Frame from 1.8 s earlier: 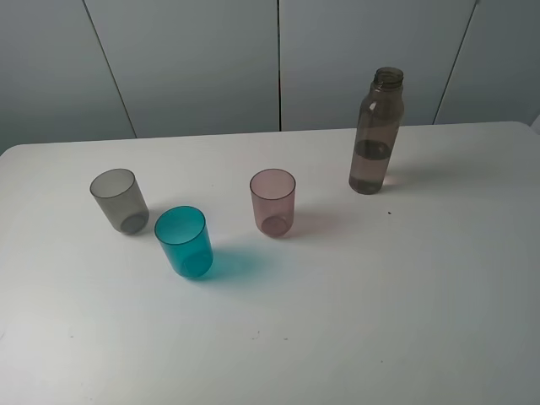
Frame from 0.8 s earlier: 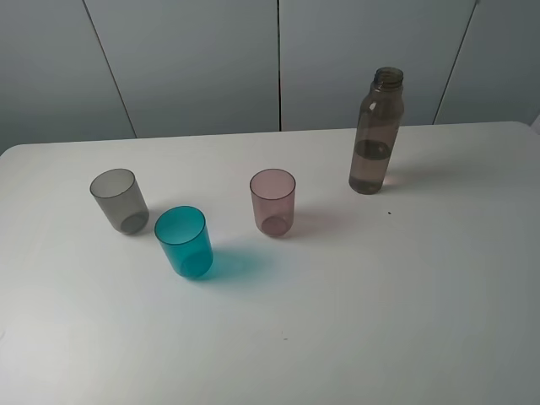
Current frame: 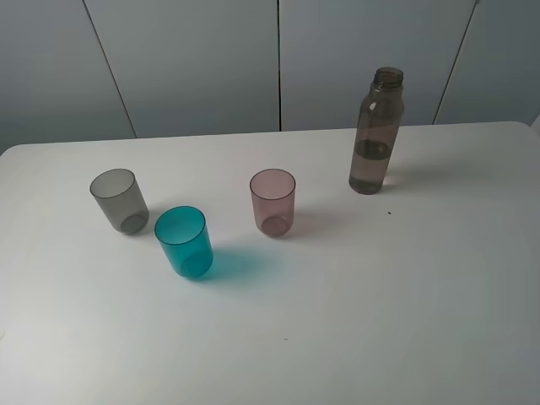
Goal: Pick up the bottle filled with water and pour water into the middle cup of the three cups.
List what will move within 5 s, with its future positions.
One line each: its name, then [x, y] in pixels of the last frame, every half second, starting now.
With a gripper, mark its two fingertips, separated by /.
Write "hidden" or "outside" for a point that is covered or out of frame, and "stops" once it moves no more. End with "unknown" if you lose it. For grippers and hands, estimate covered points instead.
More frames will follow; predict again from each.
black robot gripper: outside outside outside outside [389, 147]/[405, 129] [373, 166]/[394, 151] [357, 181]/[385, 170] [347, 160]/[392, 151] [344, 152]/[392, 143] [341, 145]/[391, 135] [340, 141]/[391, 132]

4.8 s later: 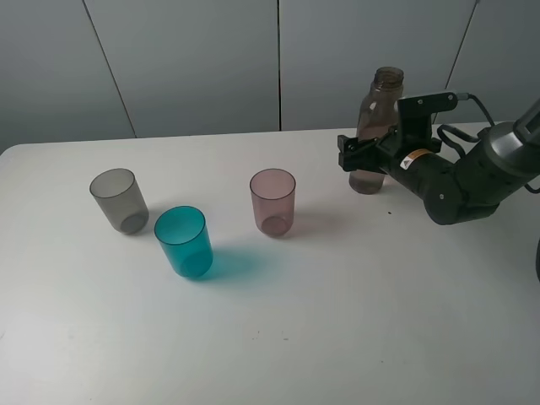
smoky brown transparent bottle: [377, 132] [377, 132] [377, 132] [373, 132] [353, 109] [279, 80] [214, 85] [203, 97] [192, 110] [192, 117] [192, 119]
black robot gripper: [340, 142]/[391, 132] [339, 141]/[391, 132] [338, 138]/[391, 131] [342, 138]/[387, 130] [324, 118]/[364, 107] [252, 98]/[288, 76] [193, 109]/[221, 74] [189, 124]/[209, 81] [186, 139]/[197, 87] [199, 142]/[176, 93] [207, 136]/[171, 95]

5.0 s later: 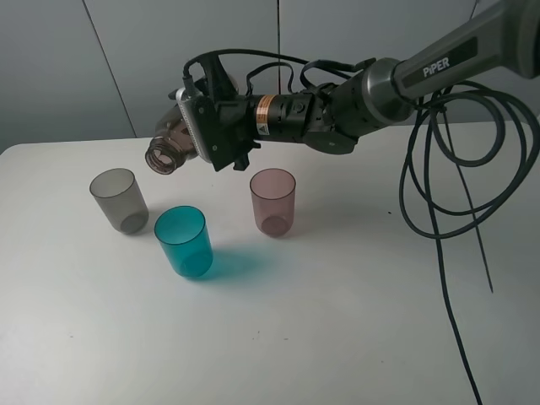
smoky brown transparent bottle: [192, 119] [193, 121] [194, 119] [194, 118] [195, 117] [193, 117] [190, 117] [183, 122] [183, 119] [214, 58] [326, 65]
black robot gripper: [208, 135]/[170, 95] [212, 128]/[167, 100] [213, 122]/[167, 99] [215, 117]/[168, 98] [216, 111]/[168, 97] [213, 109]/[164, 98] [210, 108]/[160, 99] [202, 114]/[151, 103] [197, 122]/[159, 98] [197, 91]/[224, 57] [295, 85]/[331, 62]

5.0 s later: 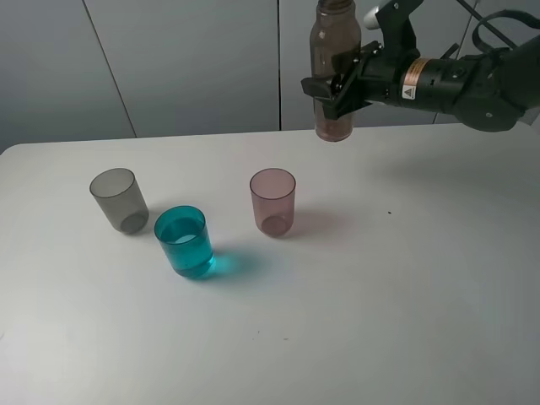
smoky brown transparent bottle: [335, 66] [400, 91] [393, 110] [386, 127] [387, 129] [389, 131] stops
black robot gripper: [303, 84]/[339, 62] [367, 102]/[403, 90] [361, 119]/[396, 107] [356, 136]/[391, 124] [376, 138]/[408, 127] [396, 140]/[425, 130] [407, 141]/[434, 132] outside outside outside outside

